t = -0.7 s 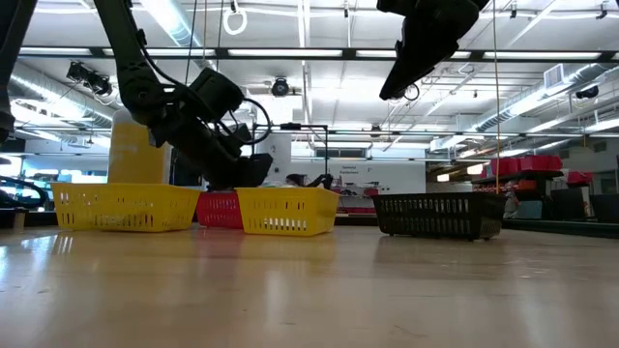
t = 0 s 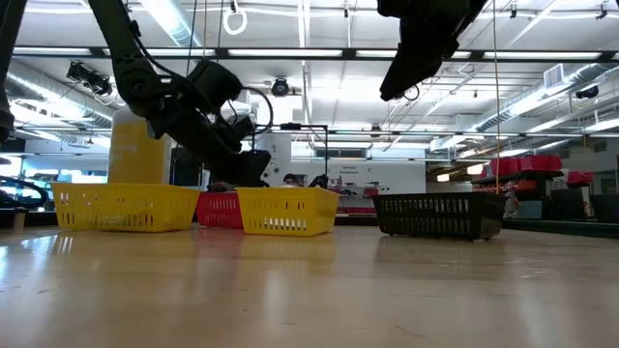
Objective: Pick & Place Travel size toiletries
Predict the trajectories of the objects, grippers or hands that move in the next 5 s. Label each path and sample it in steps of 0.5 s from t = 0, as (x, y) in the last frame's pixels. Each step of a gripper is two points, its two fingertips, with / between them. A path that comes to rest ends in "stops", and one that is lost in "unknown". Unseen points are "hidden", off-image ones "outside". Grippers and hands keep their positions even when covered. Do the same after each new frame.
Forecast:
clear plastic toiletry packet: hidden hidden hidden hidden hidden hidden hidden hidden (414, 131) (331, 120) (313, 161)
robot's left gripper: (252, 187)/(262, 189) (267, 138)/(276, 135) (279, 128)/(284, 121) (275, 135)/(280, 129) stops
robot's right gripper: (383, 93)/(383, 98) (413, 97)/(411, 106) (536, 155)/(533, 165) outside outside outside outside outside (375, 95)/(377, 102) (332, 108)/(336, 111) (310, 170)/(314, 171)

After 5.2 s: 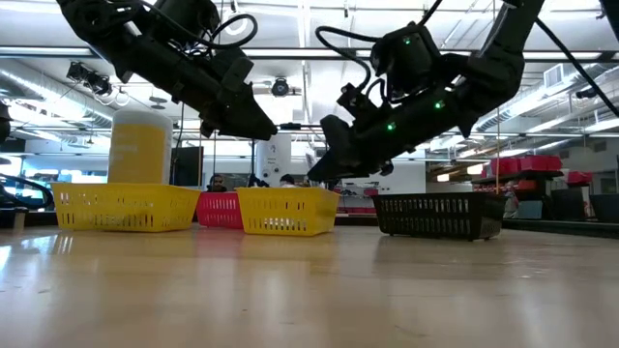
robot's left gripper: (270, 137)/(277, 132) (270, 137)/(277, 132) (270, 137)/(277, 132) (269, 107)/(272, 101) (207, 25)/(198, 12) (171, 38)/(159, 28) (149, 41)/(134, 31) (154, 64)/(140, 56) stops
robot's right gripper: (309, 175)/(313, 176) (305, 177)/(313, 179) (301, 174)/(312, 177) (343, 100)/(344, 102) (416, 4)/(416, 4) (466, 28)/(466, 28) (504, 38)/(504, 38) (520, 59)/(520, 59) (522, 70)/(522, 70) (556, 54)/(555, 55) (553, 56)/(553, 56)

